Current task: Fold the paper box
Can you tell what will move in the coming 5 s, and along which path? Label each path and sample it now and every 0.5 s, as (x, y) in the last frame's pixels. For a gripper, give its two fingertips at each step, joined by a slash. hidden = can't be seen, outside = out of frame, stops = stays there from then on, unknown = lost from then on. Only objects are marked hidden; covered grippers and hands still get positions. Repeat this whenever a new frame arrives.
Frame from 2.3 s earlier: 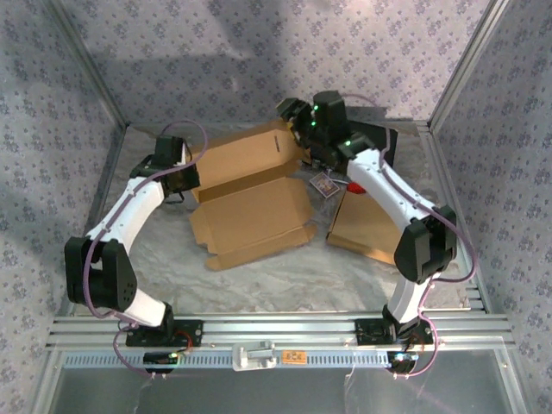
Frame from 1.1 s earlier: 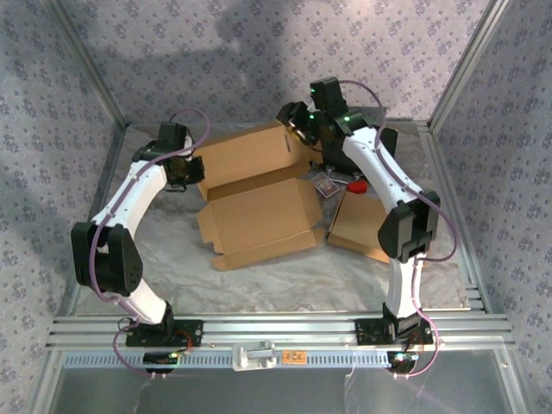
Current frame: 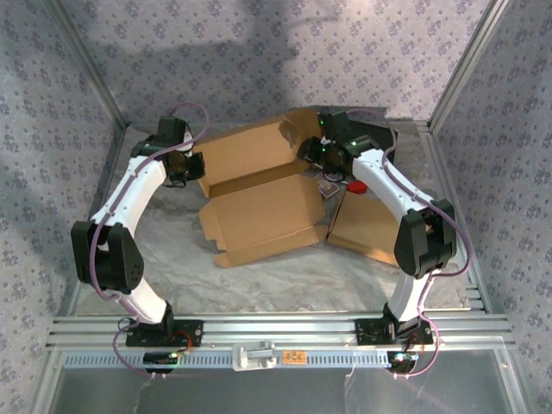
brown cardboard box with flaps: (260, 189) (260, 189) (260, 185) (262, 179) (262, 175) (261, 176) (261, 177) (260, 178) (261, 178) (260, 179) (264, 180)
robot's left gripper: (198, 173)/(200, 173) (199, 173)/(201, 173) (198, 169)/(199, 169) (200, 158)/(202, 158) (208, 159)/(209, 159) (209, 159)/(210, 159) (209, 159)/(210, 159) (209, 159)/(210, 159) (209, 159)/(210, 158) (206, 161)/(207, 161) (211, 162)/(212, 162)
robot's right gripper: (302, 155)/(314, 162) (286, 153)/(297, 159) (281, 140)/(293, 146) (349, 88)/(355, 91) (311, 116)/(316, 118) (307, 118)/(313, 120) (296, 126)/(303, 127) (290, 128)/(300, 127) (287, 127)/(299, 124) (278, 134)/(293, 128) (299, 126)/(300, 125)

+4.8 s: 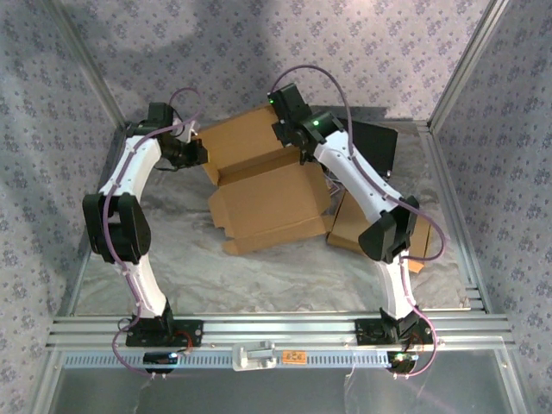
brown cardboard box with flaps: (261, 179) (269, 180) (264, 185) (255, 199) (248, 212) (248, 214) (248, 216) (248, 217) (247, 216) (242, 199) (238, 198)
robot's left gripper: (207, 162)/(208, 161) (212, 161)/(213, 161) (209, 163)/(210, 163) (201, 184)/(203, 183) (201, 183)/(203, 183) (202, 184)/(204, 184) (203, 188)/(204, 188) (197, 187)/(204, 185) (186, 179)/(207, 168) (189, 219)/(202, 200) (202, 254)/(208, 234)
robot's right gripper: (292, 126)/(294, 125) (301, 124)/(303, 123) (301, 133)/(302, 132) (291, 161)/(292, 161) (288, 167)/(289, 167) (289, 169)/(290, 169) (288, 171)/(289, 171) (288, 173)/(289, 172) (292, 176)/(294, 176) (297, 179)/(298, 179) (292, 186)/(293, 186)

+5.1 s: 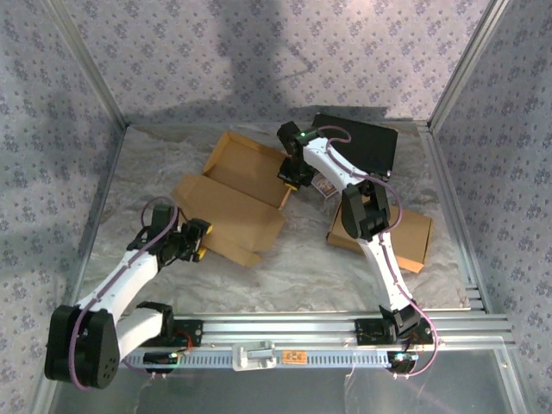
brown cardboard box with flaps: (237, 198) (235, 188) (227, 189) (227, 194) (239, 200) (241, 205) (243, 204) (244, 204) (246, 195) (252, 192) (251, 184)
robot's left gripper: (204, 248)/(210, 230) (200, 221)/(201, 220) (182, 207)/(183, 207) (174, 194)/(175, 194) (191, 169)/(192, 169) (210, 162)/(211, 162) (213, 160)/(213, 161) (215, 160)/(216, 161) (205, 137)/(225, 147) (156, 182)/(175, 173) (176, 232)/(180, 214)
robot's right gripper: (292, 187)/(293, 187) (289, 187)/(290, 188) (268, 208)/(280, 215) (265, 189)/(283, 196) (274, 171)/(285, 172) (293, 132)/(303, 129) (290, 180)/(301, 177) (295, 191)/(302, 188) (302, 197)/(302, 196) (306, 199)/(307, 199) (300, 187)/(300, 187)

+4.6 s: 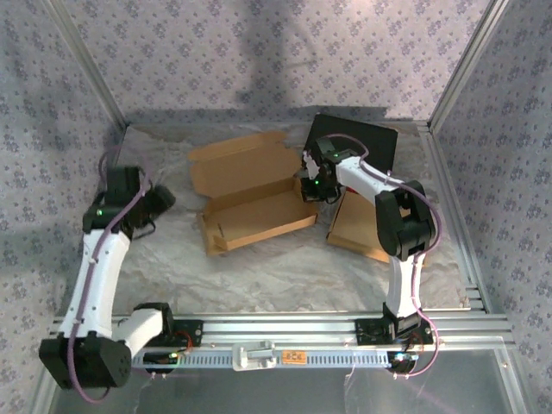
brown cardboard box with flaps: (254, 191) (250, 183) (247, 174) (244, 169) (242, 172) (238, 189) (235, 198) stops
robot's left gripper: (153, 211)/(169, 198) (178, 225)/(180, 209) (180, 205)/(176, 191) (188, 191)/(185, 179) (194, 189)/(193, 178) (205, 216)/(208, 209) (206, 244)/(209, 240) (208, 245)/(211, 242) (211, 245)/(214, 243) (212, 245)/(212, 244) (210, 250)/(214, 247)
robot's right gripper: (306, 200)/(307, 200) (300, 185)/(300, 186) (298, 187)/(299, 188) (297, 188)/(298, 188) (294, 189)/(295, 189) (292, 196)/(292, 196) (291, 202)/(292, 202) stops

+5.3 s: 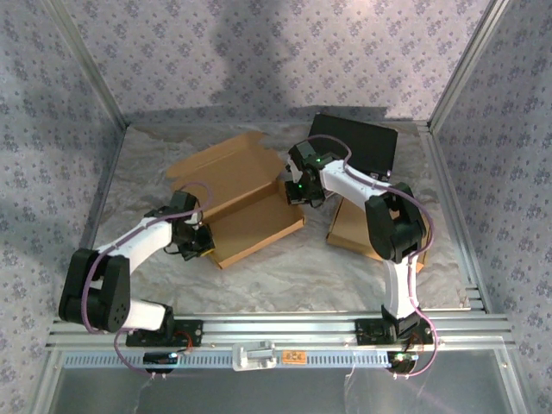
brown cardboard box with flaps: (235, 198) (236, 200) (236, 202) (242, 200) (245, 200) (246, 202) (246, 204) (245, 205) (246, 206) (245, 198) (248, 194)
robot's left gripper: (211, 250)/(212, 250) (209, 252)/(211, 251) (203, 252)/(204, 252) (200, 247)/(207, 245) (200, 241)/(209, 239) (194, 228)/(207, 225) (177, 187)/(189, 181) (185, 176)/(196, 170) (191, 177)/(195, 175) (192, 166)/(193, 166) (192, 168)/(192, 168)
robot's right gripper: (293, 202)/(293, 202) (291, 208)/(292, 208) (289, 216)/(290, 216) (292, 225)/(292, 225) (293, 226)/(294, 226) (293, 226)/(294, 226) (295, 228)/(296, 228) (295, 228)/(295, 228) (294, 228)/(295, 228) (295, 225)/(295, 225) (288, 221)/(297, 222)

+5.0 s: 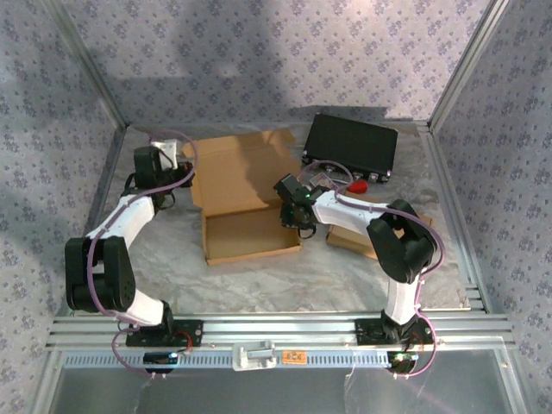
brown cardboard box with flaps: (248, 194) (250, 198) (250, 198) (250, 198) (247, 196) (235, 186) (233, 185) (233, 191) stops
robot's left gripper: (192, 167)/(192, 167) (195, 169)/(195, 169) (196, 169)/(196, 169) (196, 169)/(196, 169) (195, 166)/(195, 166) (188, 153)/(189, 153) (175, 168)/(185, 159) (150, 165)/(161, 151) (182, 135)/(188, 118) (187, 154)/(192, 134) (196, 156)/(198, 142)
robot's right gripper: (288, 221)/(296, 222) (290, 194)/(308, 194) (299, 155)/(310, 156) (295, 162)/(304, 162) (294, 165)/(295, 165) (286, 163)/(286, 163) (281, 162)/(281, 162) (284, 172)/(284, 171) stops

